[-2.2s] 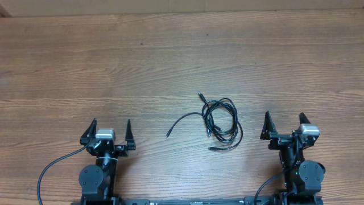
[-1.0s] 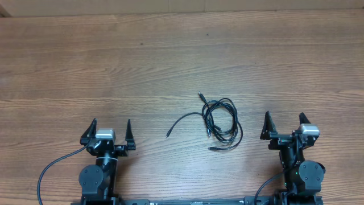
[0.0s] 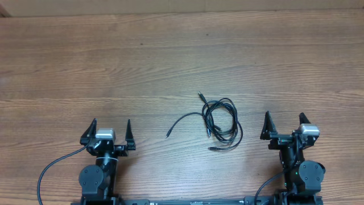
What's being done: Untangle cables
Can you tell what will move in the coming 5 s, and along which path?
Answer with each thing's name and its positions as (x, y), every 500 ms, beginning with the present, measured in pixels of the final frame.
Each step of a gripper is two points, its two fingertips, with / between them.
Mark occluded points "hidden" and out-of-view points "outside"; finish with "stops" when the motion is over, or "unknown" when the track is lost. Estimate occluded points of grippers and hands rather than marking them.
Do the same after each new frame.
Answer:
tangled black cables: (218, 121) (218, 121) (218, 121) (218, 121) (218, 121) (218, 121) (218, 121) (218, 121) (218, 121) (210, 114) (193, 108)
robot's left gripper: (97, 120)/(128, 120) (97, 119)/(128, 120) (106, 114)/(138, 122) (125, 102)/(152, 112) (144, 97)/(160, 98) (174, 99)/(193, 103) (190, 95)/(208, 98) (197, 106)/(214, 110) (204, 109)/(210, 110) (198, 106)/(198, 107) (173, 99)/(173, 99)

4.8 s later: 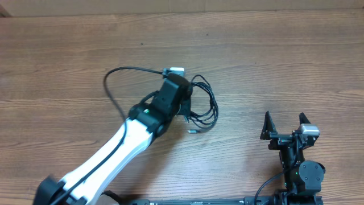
tangled black cables: (198, 105) (187, 112) (188, 110) (189, 111) (184, 116) (184, 116) (184, 116) (185, 113) (187, 111) (190, 106) (196, 91)
robot's left gripper: (180, 94)/(181, 94) (168, 101)/(168, 101) (168, 99)/(169, 99) (165, 105)/(170, 104) (153, 112)/(178, 105) (176, 108)/(193, 106) (192, 117)/(199, 116) (194, 119)/(199, 117) (197, 118)/(200, 118) (196, 116)/(196, 116) (189, 97)/(189, 97)
robot's right gripper: (269, 113)/(300, 114) (269, 113)/(299, 114) (247, 124)/(255, 122) (240, 133)/(244, 129) (236, 137)/(240, 134) (236, 138)/(240, 133) (236, 138)/(240, 133) (236, 138)/(240, 133) (236, 138)/(240, 133) (235, 140)/(240, 134) (237, 136)/(241, 132)

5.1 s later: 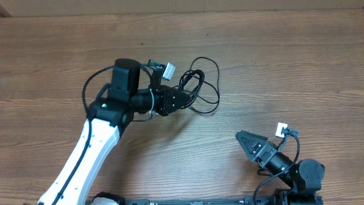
tangled black cables: (197, 88) (200, 100) (203, 108) (205, 116) (206, 118) (202, 112) stops
robot's left gripper: (189, 98)/(189, 98) (187, 110)/(187, 110) (189, 117)/(189, 117) (192, 123)/(192, 124) (194, 127)/(194, 127) (187, 113)/(196, 133) (170, 108)/(188, 111) (181, 112)/(184, 112) (192, 114)/(193, 114) (194, 116)/(195, 116) (197, 117)/(198, 119)
robot's right gripper: (238, 134)/(241, 132) (241, 116)/(246, 126) (222, 115)/(228, 120) (217, 107)/(222, 114) (213, 107)/(215, 110) (213, 110)/(213, 110) (213, 109)/(213, 109) (210, 112)/(210, 112) (209, 113)/(209, 113) (207, 110)/(207, 110) (210, 108)/(210, 108)

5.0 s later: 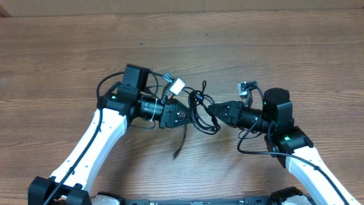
tangled black cables: (200, 113) (198, 113) (200, 110) (208, 101) (208, 104) (208, 108) (190, 104) (188, 109) (197, 118) (191, 120) (186, 118)
robot's left gripper: (197, 117)/(198, 119) (168, 111)/(189, 108) (157, 116)/(172, 95) (177, 130)/(191, 106) (194, 139)/(202, 110) (201, 129)/(204, 110) (184, 105)/(184, 105) (179, 98)/(179, 98) (187, 107)/(187, 107) (191, 106)/(191, 106) (190, 101)/(190, 101)
robot's right gripper: (210, 108)/(210, 108) (213, 108)/(213, 108) (219, 106)/(219, 106) (227, 95)/(227, 95) (222, 99)/(222, 99) (217, 102)/(217, 102) (212, 109)/(216, 114) (211, 109)/(219, 110) (213, 103)/(213, 103) (202, 113)/(203, 113) (193, 107)/(205, 109)

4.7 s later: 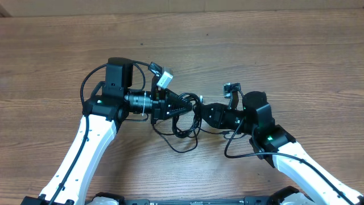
tangled black cables: (186, 120) (187, 117) (189, 116) (191, 113) (192, 110) (186, 110) (175, 103) (173, 95) (181, 94) (188, 98) (189, 104)
robot's left gripper: (191, 107)/(191, 107) (184, 95)/(184, 95) (175, 89)/(175, 89) (191, 97)/(191, 97) (188, 98)/(188, 98) (179, 99)/(180, 99) (164, 83)/(164, 82) (156, 87)/(156, 86) (173, 87)/(174, 87) (184, 93)/(184, 93) (189, 97)/(189, 97)
robot's right gripper: (197, 110)/(199, 110) (200, 107)/(217, 111) (196, 121)/(206, 125) (198, 122)/(201, 124) (200, 119)/(200, 119) (184, 119)/(184, 119) (188, 131)/(188, 131) (190, 131)/(195, 132) (193, 119)/(197, 121) (200, 111)/(203, 113) (206, 113)/(209, 115)

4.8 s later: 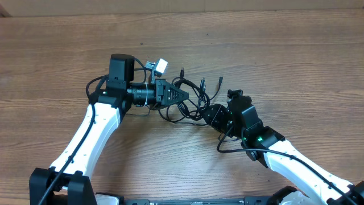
tangled black cables: (191, 101) (186, 107) (182, 114) (179, 117) (179, 118) (178, 112) (178, 106) (181, 104) (180, 109) (180, 111) (180, 114)
robot's left gripper: (187, 95)/(187, 95) (191, 94)/(191, 94) (173, 103)/(174, 102) (168, 116)/(168, 113) (167, 118)/(167, 115) (167, 119)/(167, 117) (168, 119)/(169, 117) (178, 120)/(179, 120) (144, 128)/(157, 110) stops
robot's right gripper: (202, 111)/(205, 113) (211, 115)/(214, 117) (199, 114)/(208, 120) (189, 132)/(194, 138) (191, 124)/(196, 131) (191, 114)/(195, 122) (186, 111)/(190, 119) (187, 102)/(200, 102) (187, 117)/(200, 117) (178, 109)/(192, 108) (179, 109)/(179, 109)

